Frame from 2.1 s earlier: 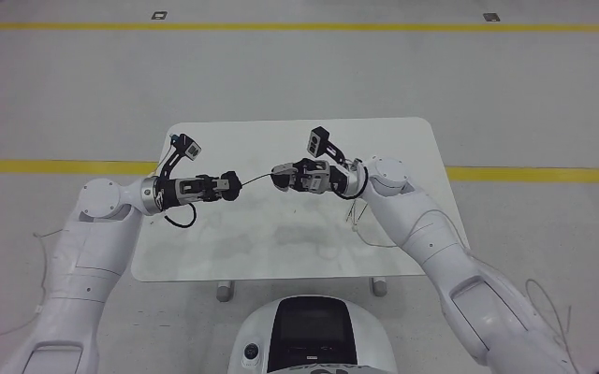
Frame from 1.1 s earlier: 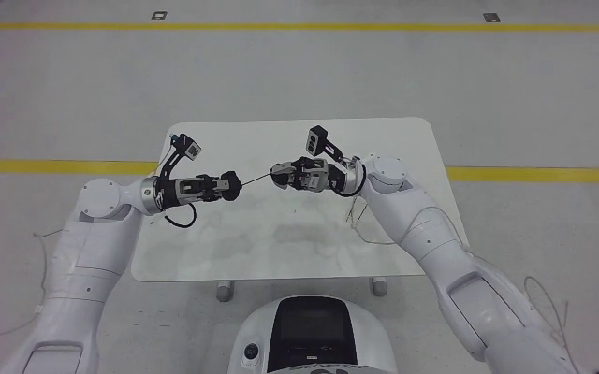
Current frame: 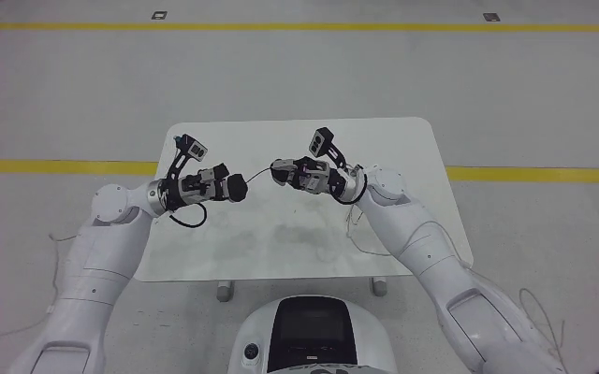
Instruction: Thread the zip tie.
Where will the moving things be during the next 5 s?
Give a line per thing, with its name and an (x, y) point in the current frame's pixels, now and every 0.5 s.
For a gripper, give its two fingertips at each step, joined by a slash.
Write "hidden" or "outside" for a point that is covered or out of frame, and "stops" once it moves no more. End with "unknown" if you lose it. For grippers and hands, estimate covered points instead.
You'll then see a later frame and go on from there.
black zip tie: (255, 177) (250, 177) (247, 176) (248, 174) (246, 178) (247, 181) (248, 182) (248, 182) (247, 183) (246, 185) (237, 183)
robot's left gripper: (247, 187)/(224, 169) (255, 188)/(227, 166) (259, 188)/(229, 166) (260, 187)/(233, 165) (262, 183)/(243, 166) (261, 181)/(250, 171) (262, 181)/(254, 173) (261, 180)/(257, 175) (261, 179)/(259, 176) (258, 181)/(258, 181) (253, 181)/(252, 181)
robot's right gripper: (271, 164)/(270, 165) (264, 167)/(264, 167) (262, 164)/(261, 165) (264, 163)/(264, 164) (262, 170)/(262, 170) (263, 175)/(263, 175) (263, 176)/(263, 177) (264, 175)/(264, 175) (263, 177)/(263, 178) (267, 171)/(267, 177) (287, 153)/(280, 184)

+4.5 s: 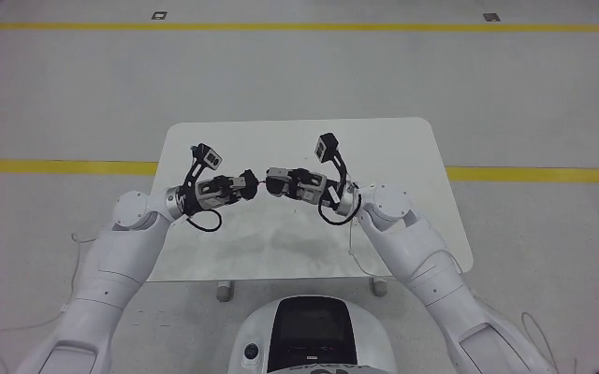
black zip tie: (246, 185) (237, 183) (225, 182) (216, 181) (232, 182) (249, 184) (258, 187) stops
robot's left gripper: (258, 181)/(258, 181) (253, 181)/(252, 181) (230, 177)/(230, 176) (226, 174)/(226, 174) (248, 175)/(248, 174) (261, 178)/(261, 178) (272, 185)/(272, 185) stops
robot's right gripper: (267, 171)/(267, 177) (287, 153)/(280, 184) (291, 158)/(302, 181) (291, 178)/(315, 196) (310, 187)/(345, 202) (317, 187)/(355, 199) (324, 188)/(364, 199) (333, 194)/(375, 204) (334, 196)/(376, 207) (336, 195)/(378, 206) (349, 199)/(371, 205)

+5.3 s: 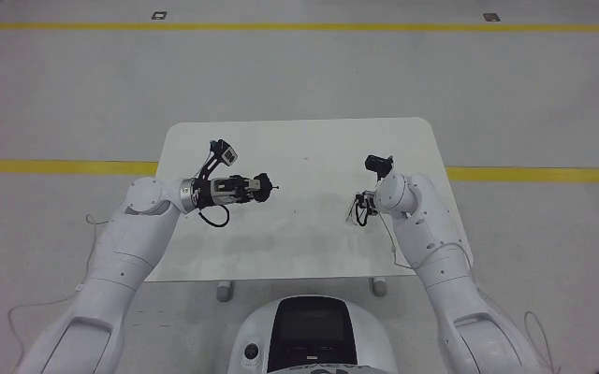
black zip tie: (259, 188) (259, 188) (259, 188) (259, 188) (259, 188) (259, 188) (259, 188) (267, 180) (265, 175) stops
black zip tie: (364, 209) (364, 209) (364, 209) (365, 207) (364, 205) (365, 192) (369, 171) (356, 166) (352, 166) (347, 165) (332, 166)
robot's left gripper: (272, 185)/(272, 185) (272, 185)/(272, 185) (272, 185)/(272, 185) (272, 185)/(272, 185) (272, 185)/(272, 185) (272, 185)/(272, 185) (272, 185)/(272, 185) (280, 176)/(279, 176) (283, 176)/(283, 176) (276, 169)/(276, 169) (276, 169)/(276, 169)
robot's right gripper: (352, 201)/(369, 206) (352, 203)/(371, 209) (358, 206)/(365, 208) (364, 205)/(365, 205) (356, 204)/(357, 204) (369, 180)/(369, 180) (366, 170)/(366, 170) (352, 166)/(352, 166) (344, 167)/(344, 167) (344, 167)/(344, 167) (326, 168)/(327, 168)

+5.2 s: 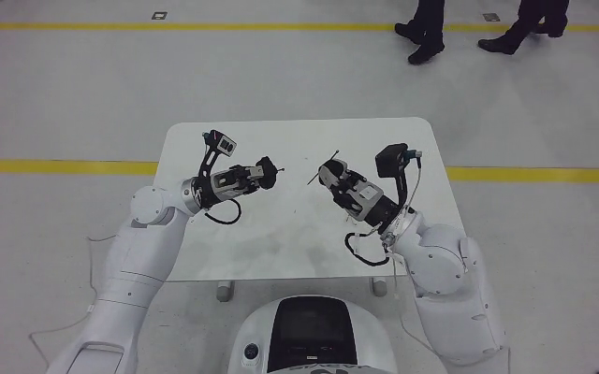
black zip tie: (323, 167) (308, 160) (305, 156) (296, 156) stops
robot's right gripper: (318, 168)/(318, 168) (302, 161)/(302, 161) (300, 157)/(301, 157) (291, 157)/(291, 156) stops

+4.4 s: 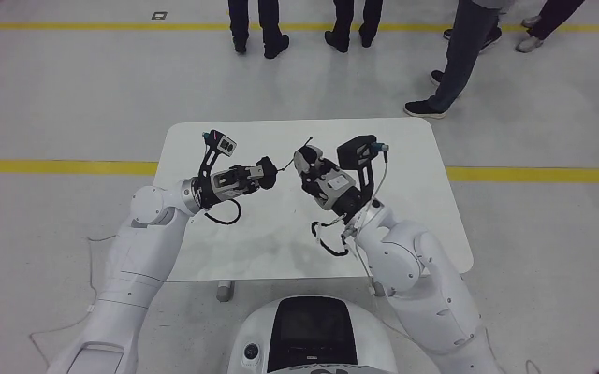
black zip tie: (298, 153) (297, 154) (297, 154) (295, 156) (294, 157) (293, 159) (290, 161) (286, 165) (290, 165) (289, 166) (282, 156)
robot's right gripper: (293, 153)/(294, 153) (293, 154)/(294, 154) (293, 154)/(293, 154) (292, 154)/(293, 154) (289, 157)/(289, 157) (289, 158)/(290, 158) (286, 161)/(287, 160) (282, 164)/(283, 164) (284, 166)/(285, 166) (280, 189)/(323, 158) (286, 186)/(343, 144)

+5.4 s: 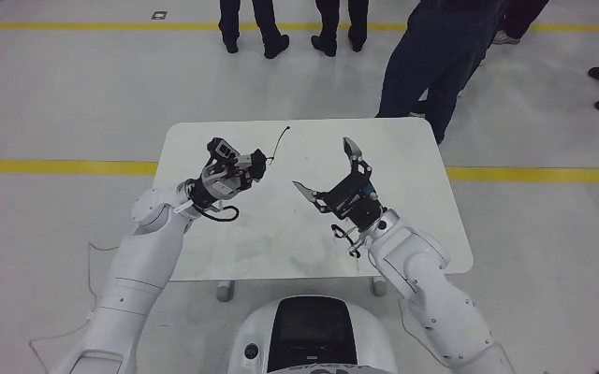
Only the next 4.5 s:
black zip tie: (276, 147) (271, 140) (271, 139) (271, 137) (271, 137) (271, 136) (271, 136) (270, 141) (269, 147) (272, 150)
robot's right gripper: (291, 187)/(347, 138) (290, 183)/(345, 131) (279, 187)/(333, 134) (272, 179)/(299, 151) (267, 171)/(287, 151) (265, 166)/(281, 150) (267, 161)/(278, 150) (277, 154)/(277, 153) (283, 154)/(284, 154) (288, 156)/(289, 155)

